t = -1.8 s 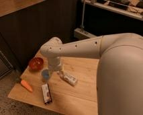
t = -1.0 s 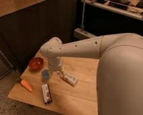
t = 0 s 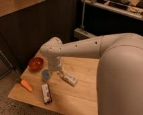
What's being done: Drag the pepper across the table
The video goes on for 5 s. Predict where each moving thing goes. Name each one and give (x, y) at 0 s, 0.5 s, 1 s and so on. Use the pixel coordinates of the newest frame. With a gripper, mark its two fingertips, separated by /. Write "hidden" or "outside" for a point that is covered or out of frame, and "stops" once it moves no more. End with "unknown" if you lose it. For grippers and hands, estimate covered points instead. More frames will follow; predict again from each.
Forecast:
robot's right gripper: (50, 76)/(64, 74) (50, 76)/(64, 74) (50, 76)/(64, 74) (50, 76)/(64, 74) (50, 76)/(63, 74) (37, 79)/(50, 73) (27, 83)/(39, 74) (28, 83)/(40, 74) (25, 88)/(36, 77) (20, 91)/(31, 80) (18, 94)/(29, 83)

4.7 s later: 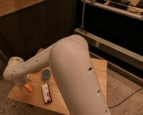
robot's right gripper: (18, 92)/(30, 81) (19, 94)/(29, 84) (21, 93)/(28, 85) (21, 92)/(27, 85) (20, 89)/(26, 82) (18, 89)/(27, 79) (17, 88)/(26, 79) (17, 88)/(26, 79) (17, 88)/(26, 79) (17, 87)/(26, 78) (19, 85)/(25, 79)

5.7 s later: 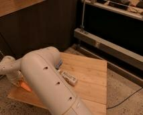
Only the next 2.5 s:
robot's right gripper: (15, 87)/(21, 81) (5, 92)/(11, 85) outside outside stops

